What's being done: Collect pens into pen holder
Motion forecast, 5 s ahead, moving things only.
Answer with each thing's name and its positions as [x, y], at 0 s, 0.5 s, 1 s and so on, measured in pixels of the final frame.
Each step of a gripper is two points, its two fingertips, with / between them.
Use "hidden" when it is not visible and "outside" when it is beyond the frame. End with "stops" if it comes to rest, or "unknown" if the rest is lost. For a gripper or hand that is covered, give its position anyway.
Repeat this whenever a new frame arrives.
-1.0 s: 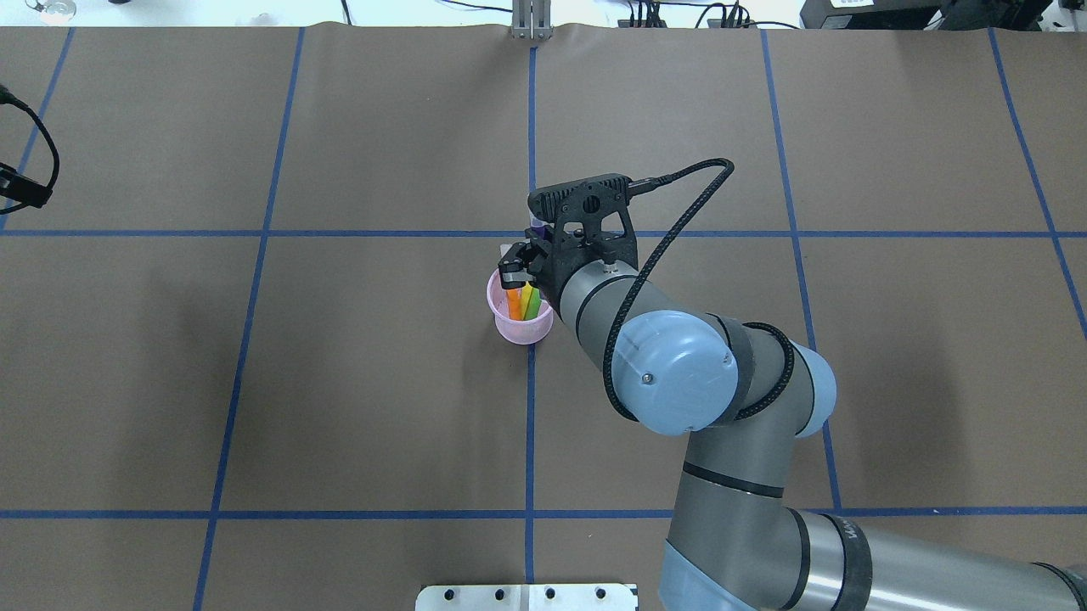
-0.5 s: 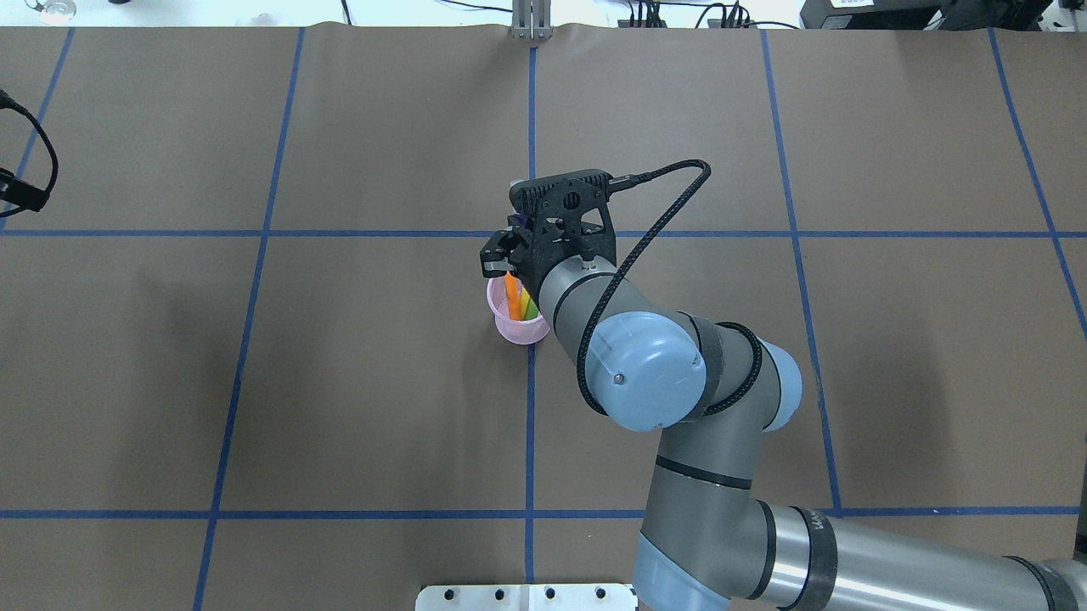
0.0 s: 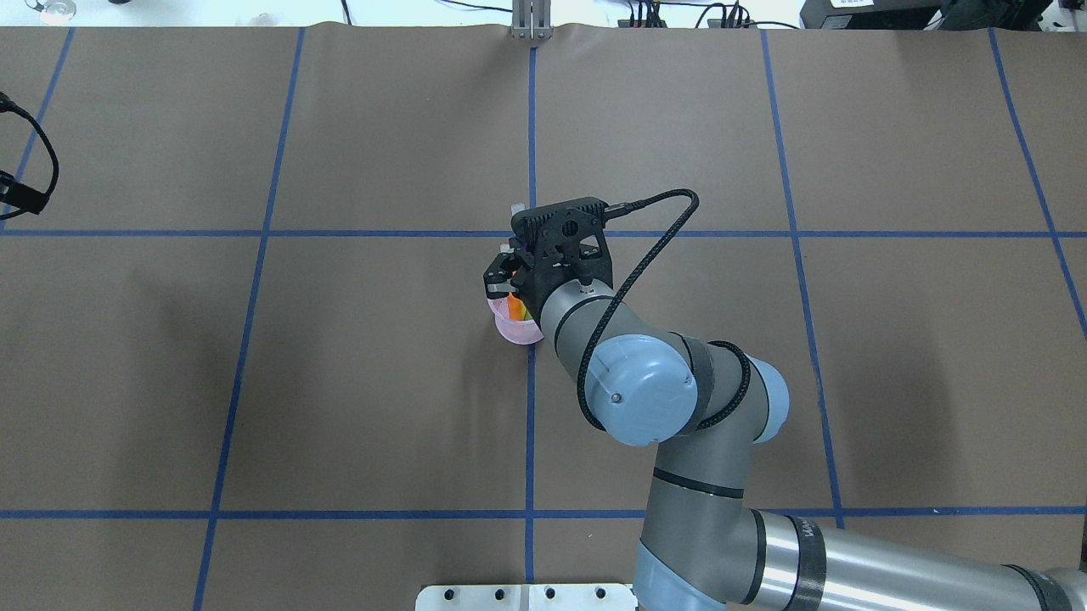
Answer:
purple highlighter pen: [518, 248] hidden [516, 292] stops
robot's left gripper: outside/[42, 203] outside/[42, 207] outside/[43, 207] outside/[19, 206] outside outside outside outside outside stops
robot's right gripper: [512, 245]/[525, 242] [514, 258]/[526, 256] [491, 253]/[532, 244] [567, 215]/[639, 203] [810, 178]/[886, 171] [1065, 203]/outside outside outside outside outside outside

